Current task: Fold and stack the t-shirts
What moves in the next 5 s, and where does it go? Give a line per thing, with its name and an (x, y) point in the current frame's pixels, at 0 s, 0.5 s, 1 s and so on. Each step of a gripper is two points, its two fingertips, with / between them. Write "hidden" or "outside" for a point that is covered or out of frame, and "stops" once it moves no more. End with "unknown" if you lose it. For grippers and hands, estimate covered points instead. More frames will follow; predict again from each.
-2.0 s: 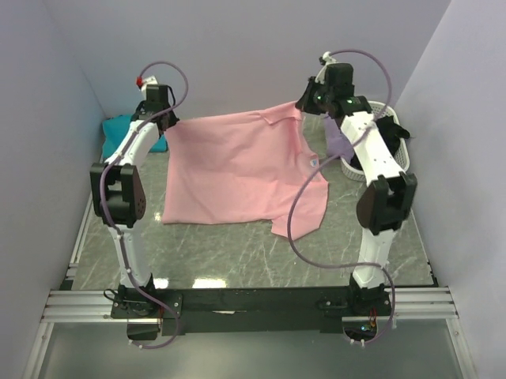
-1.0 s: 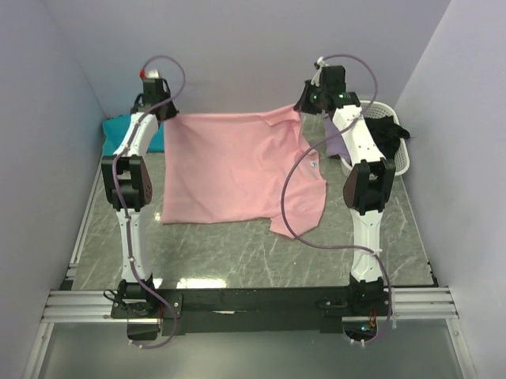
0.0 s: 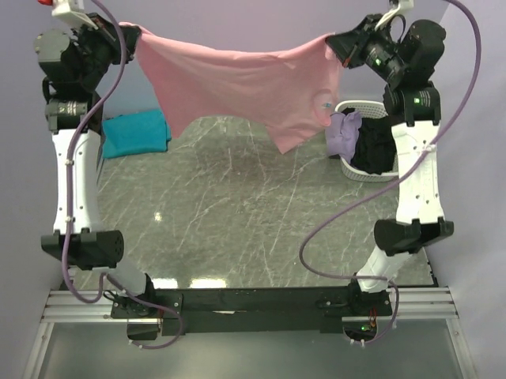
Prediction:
pink t-shirt: (240, 86) (235, 143) (239, 185) (243, 170) (232, 145) (225, 141) (229, 184) (236, 201) (236, 207) (237, 212) (237, 213)
robot's left gripper: (137, 27)/(137, 27) (137, 82)/(137, 82) (135, 109)/(136, 109) (162, 91)/(162, 91) (160, 56)/(160, 56) (164, 139)/(164, 139) (176, 201)/(176, 201) (167, 208)/(168, 207) (159, 229)/(166, 225) (165, 222)/(174, 217) (165, 173)/(174, 167)
robot's right gripper: (327, 37)/(327, 37) (332, 102)/(332, 102) (339, 123)/(339, 123) (310, 84)/(310, 84) (309, 72)/(309, 72) (282, 167)/(282, 167) (286, 211)/(286, 211) (293, 259)/(293, 259) (308, 253)/(308, 253) (297, 224)/(318, 226) (306, 170)/(331, 177)

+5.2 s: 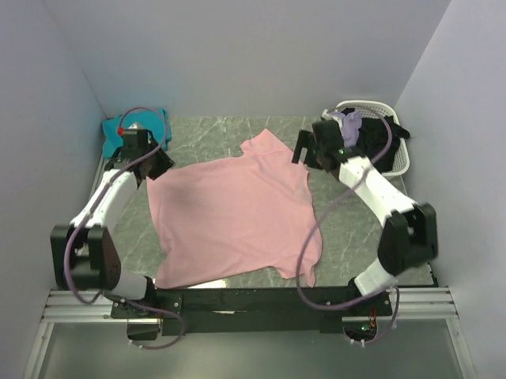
pink t-shirt: (237, 213) (237, 213) (237, 213) (237, 213) (237, 213) (237, 211) (246, 206) (249, 203) stops
robot's left gripper: (166, 169)/(174, 163) (161, 163)/(168, 157) (154, 174)/(161, 167) (151, 178)/(158, 171) (153, 176)/(154, 175) (154, 170)/(154, 170) (159, 165)/(159, 165) (163, 163)/(174, 150) (172, 160)/(180, 152) (177, 157)/(177, 157) (172, 155)/(172, 155)
robot's right gripper: (296, 158)/(321, 164) (277, 127)/(297, 131) (277, 137)/(295, 141) (272, 141)/(289, 146) (274, 147)/(283, 150) (285, 150)/(285, 150) (301, 140)/(301, 140) (300, 132)/(300, 132) (299, 134)/(299, 134) (298, 135)/(298, 135) (303, 148)/(303, 148)

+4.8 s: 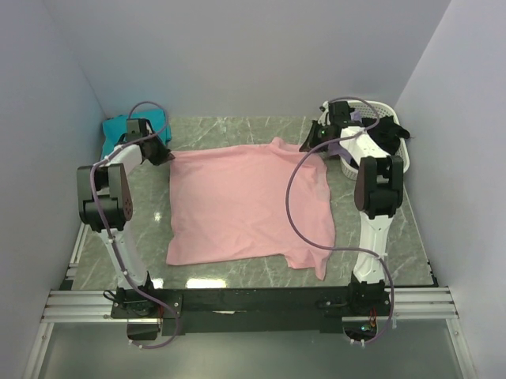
pink t-shirt: (251, 203) (251, 205) (251, 210) (252, 215) stops
robot's left gripper: (174, 157)/(174, 157) (171, 164)/(171, 164) (169, 168)/(169, 168) (175, 182)/(175, 182) (165, 193)/(173, 187) (170, 179)/(179, 173) (175, 179)/(183, 173) (176, 179)/(184, 173) stops
robot's right gripper: (301, 150)/(301, 150) (309, 149)/(309, 149) (314, 158)/(314, 158) (315, 173)/(315, 173) (316, 183)/(325, 186) (313, 163)/(330, 169) (306, 161)/(322, 166) (307, 162)/(321, 168) (310, 165)/(317, 168) (315, 163)/(315, 163) (305, 187)/(305, 187)

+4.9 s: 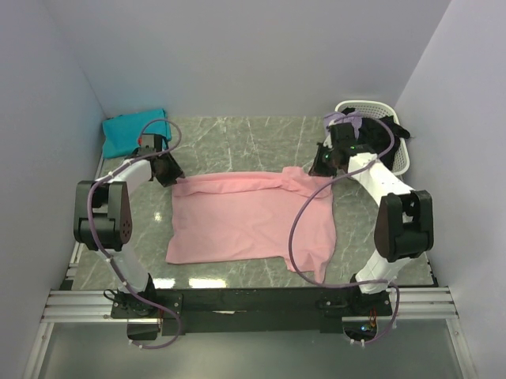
robot's left gripper: (177, 182)/(184, 176) (176, 183)/(184, 178) (175, 185)/(182, 180) (171, 188)/(178, 183) (171, 188)/(179, 183) (171, 188)/(179, 183) (171, 188)/(179, 183) (169, 192)/(180, 184) (175, 192)/(178, 190) (175, 188)/(175, 188) (168, 202)/(168, 202)
robot's right gripper: (310, 174)/(310, 174) (308, 212)/(308, 212) (312, 225)/(318, 227) (288, 199)/(304, 203) (274, 201)/(290, 204) (271, 203)/(279, 204) (275, 215)/(275, 215) (267, 203)/(281, 202) (258, 192)/(271, 191) (261, 201)/(274, 200) (262, 204)/(275, 202)

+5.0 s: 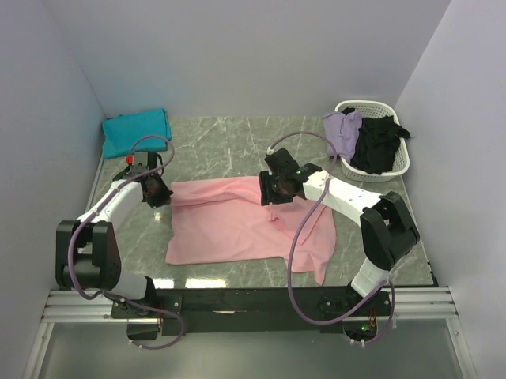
pink t-shirt: (253, 222) (252, 224) (253, 225) (258, 226) (259, 226) (258, 221) (253, 209) (250, 203) stops
robot's left gripper: (168, 202)/(168, 202) (164, 213)/(164, 213) (164, 214)/(164, 214) (164, 214)/(169, 210) (172, 183)/(188, 172) (201, 195)/(215, 187) (195, 180)/(210, 171) (173, 172)/(189, 162) stops
robot's right gripper: (262, 204)/(275, 202) (263, 208)/(275, 207) (279, 215)/(279, 215) (290, 214)/(292, 214) (290, 188)/(311, 189) (299, 186)/(319, 191) (292, 170)/(310, 177) (292, 167)/(311, 172) (306, 161)/(326, 166) (315, 163)/(326, 166) (317, 162)/(317, 162)

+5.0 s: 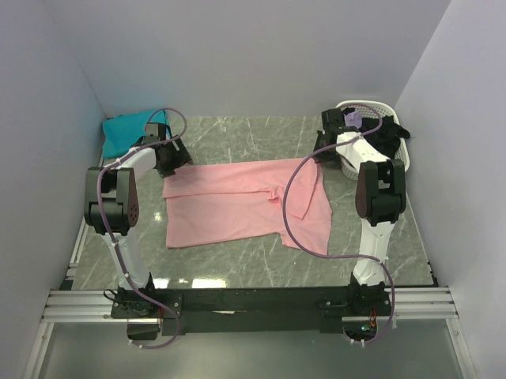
robot's left gripper: (175, 173)/(192, 163) (174, 173)/(191, 163) (174, 172)/(192, 161) (200, 184)/(217, 175) (193, 217)/(211, 207) (177, 239)/(193, 226) (169, 252)/(185, 237) (169, 252)/(181, 241) (170, 248)/(178, 240) (171, 248)/(178, 241) (177, 241)/(177, 241)
robot's right gripper: (317, 162)/(317, 162) (324, 150)/(324, 150) (317, 151)/(337, 155) (304, 178)/(324, 182) (311, 215)/(332, 223) (319, 228)/(338, 241) (320, 240)/(338, 255) (320, 242)/(336, 257) (321, 244)/(330, 252) (319, 243)/(329, 252) (324, 246)/(324, 246)

